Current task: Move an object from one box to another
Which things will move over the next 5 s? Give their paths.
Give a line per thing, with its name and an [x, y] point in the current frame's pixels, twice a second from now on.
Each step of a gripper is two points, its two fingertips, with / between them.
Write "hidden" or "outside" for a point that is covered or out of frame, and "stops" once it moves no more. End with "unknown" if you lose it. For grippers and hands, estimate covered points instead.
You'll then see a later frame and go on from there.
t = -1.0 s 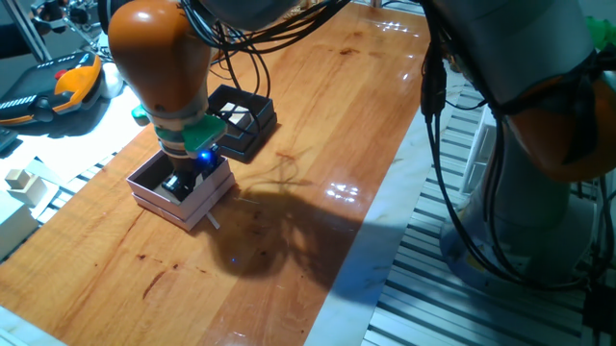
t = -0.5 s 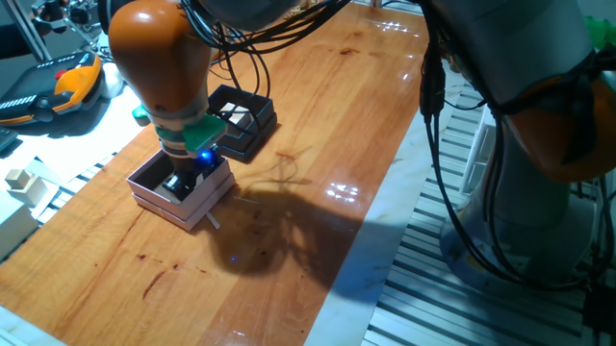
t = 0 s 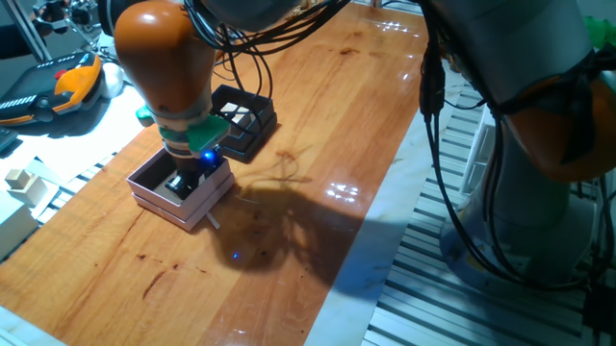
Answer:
small wooden cube: hidden hidden hidden hidden [194, 149] [199, 129] [206, 120] [208, 118] [208, 117] [212, 104] [222, 98]
gripper: [192, 198]/[207, 183] [197, 195]/[203, 189] [195, 191]/[201, 185] [190, 175]/[197, 169] [186, 146]/[193, 140] [192, 125]/[198, 119] [199, 117]/[204, 111] [199, 117]/[204, 111] [200, 113]/[205, 107] [207, 101]/[212, 95] [217, 97]/[222, 92]

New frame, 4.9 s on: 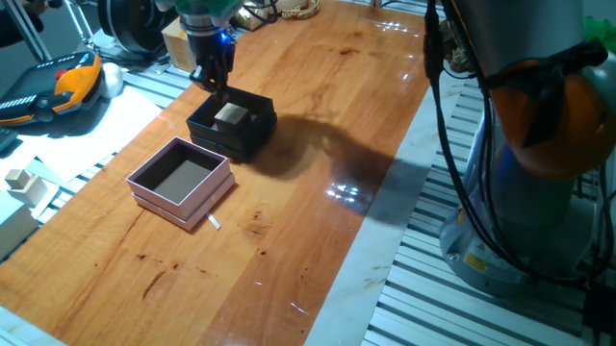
small wooden cube: [222, 98] [222, 99] [228, 105] stops
gripper: [216, 97]/[221, 91] [219, 100]/[224, 95] [224, 105]/[228, 100] [224, 108]/[228, 103] [224, 109]/[229, 104] [223, 109]/[230, 102] [220, 97]/[226, 92] [221, 87]/[221, 87] [215, 88]/[215, 88] [218, 91]/[218, 91] [221, 92]/[221, 92]

